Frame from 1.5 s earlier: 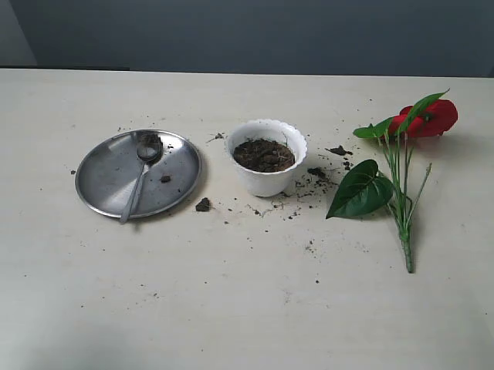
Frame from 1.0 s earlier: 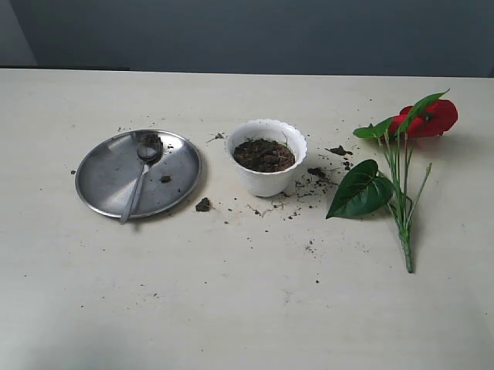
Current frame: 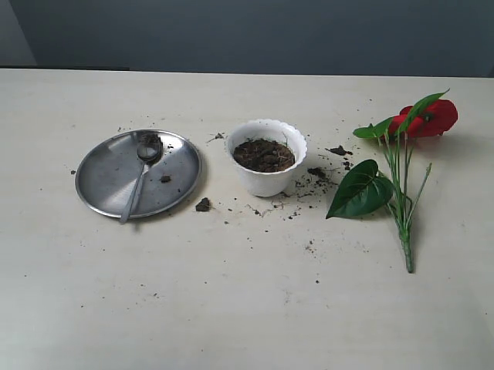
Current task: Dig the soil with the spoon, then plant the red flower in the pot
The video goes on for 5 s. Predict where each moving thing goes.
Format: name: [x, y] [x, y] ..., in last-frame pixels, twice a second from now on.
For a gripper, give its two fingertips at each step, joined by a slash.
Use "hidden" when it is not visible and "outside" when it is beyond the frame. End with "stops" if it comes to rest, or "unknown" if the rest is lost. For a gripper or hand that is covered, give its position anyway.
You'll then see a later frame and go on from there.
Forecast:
robot's left gripper: outside outside outside outside outside outside [95, 99]/[133, 100] [114, 152]/[147, 155] [126, 154]/[157, 157] [121, 152]/[152, 155] [126, 167]/[156, 169]

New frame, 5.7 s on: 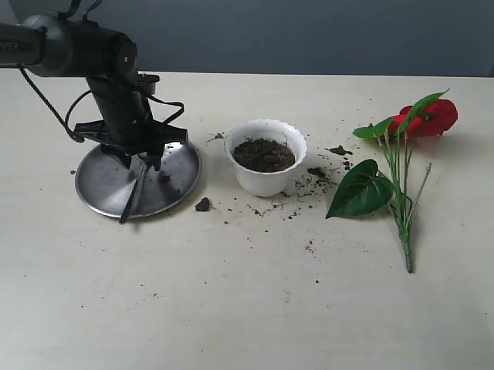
metal spoon: [142, 171] [142, 171] [139, 173] [132, 165] [128, 130] [148, 93] [193, 78] [235, 63] [226, 51] [222, 44] [229, 21]
robot's left gripper: [130, 166]/[160, 168] [131, 170]/[161, 172] [139, 178]/[141, 178] [133, 175]/[136, 176] [128, 130]/[130, 130] [162, 92]/[163, 94] [199, 58]/[200, 61] [243, 66]/[242, 69] [235, 51]/[234, 54] [227, 43]/[226, 47] [236, 22]/[235, 26]

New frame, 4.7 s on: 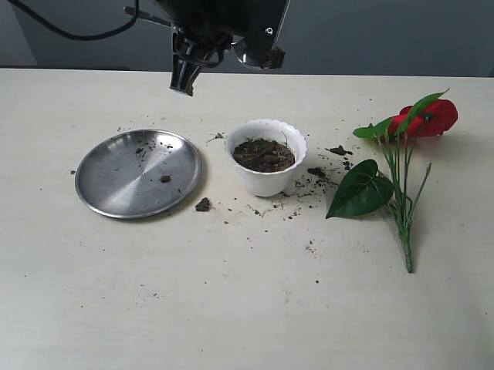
metal spoon: [219, 41] [235, 8] [239, 15] [235, 54] [245, 46] [250, 60] [254, 73] [267, 81] [266, 92] [260, 92] [260, 96]
robot's left gripper: [227, 42]/[226, 45] [244, 5]/[242, 9] [247, 13]/[245, 16] [239, 61]/[237, 63] [248, 53]/[245, 53] [235, 40]/[232, 40] [255, 70]/[252, 70] [269, 79]/[267, 79] [268, 93]/[266, 93] [264, 94]/[261, 94] [268, 97]/[266, 97]

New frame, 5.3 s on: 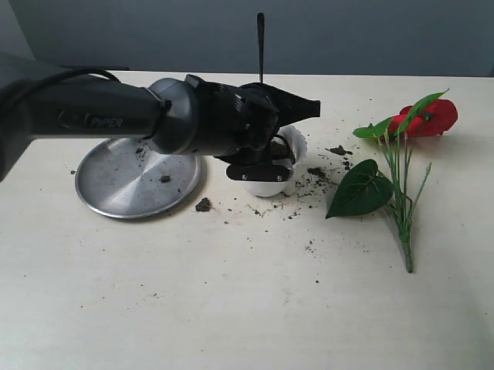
metal spoon: [262, 99] [264, 110] [263, 117] [263, 111] [265, 100] [266, 110] [266, 116] [269, 119] [272, 110] [270, 110] [266, 119]
white pot with soil: [266, 157] [266, 159] [265, 163] [264, 166] [264, 166] [264, 166] [263, 169] [264, 175] [266, 179] stops
robot's left gripper: [265, 102]/[262, 102] [265, 116]/[263, 116] [268, 127]/[265, 127] [271, 115]/[268, 115] [266, 100]/[263, 100] [270, 113]/[268, 113] [268, 124]/[266, 124] [275, 134]/[272, 134] [277, 113]/[274, 113] [276, 111]/[273, 111] [270, 126]/[267, 126]

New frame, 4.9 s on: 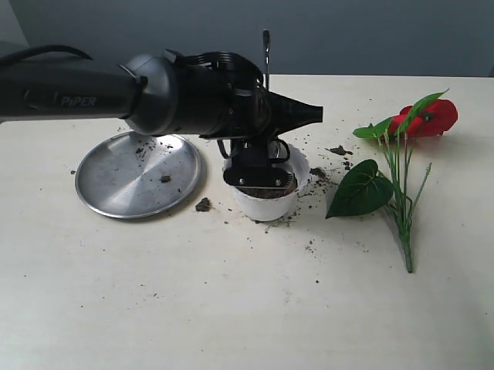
metal spoon: [268, 115] [266, 127] [267, 115] [268, 108] [268, 112] [266, 119] [263, 125] [268, 116] [272, 96] [272, 74] [264, 70]
robot's left gripper: [273, 120]/[270, 120] [270, 136]/[267, 135] [272, 124]/[270, 124] [276, 103]/[274, 103] [269, 105]/[267, 105] [274, 125]/[271, 125] [268, 138]/[266, 138] [274, 122]/[271, 122] [294, 91]/[291, 91] [287, 85]/[284, 86] [277, 91]/[274, 92]

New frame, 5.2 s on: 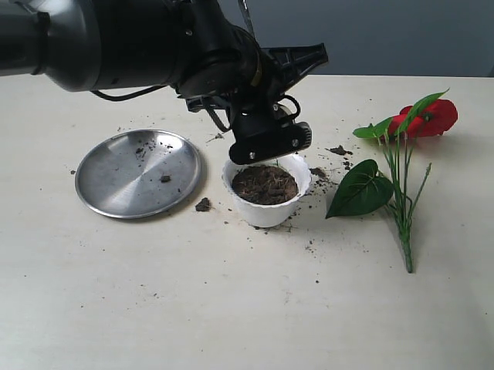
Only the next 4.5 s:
metal spoon: [261, 69] [272, 72] [283, 84] [236, 70] [173, 51] [107, 31] [87, 12] [96, 22] [114, 99] [128, 147]
robot's left gripper: [277, 92]/[274, 93] [287, 87]/[285, 88] [304, 105]/[302, 107] [287, 71]/[287, 74] [200, 81]/[202, 82] outside/[112, 0] outside outside [123, 106]/[125, 106] [137, 156]/[139, 156]

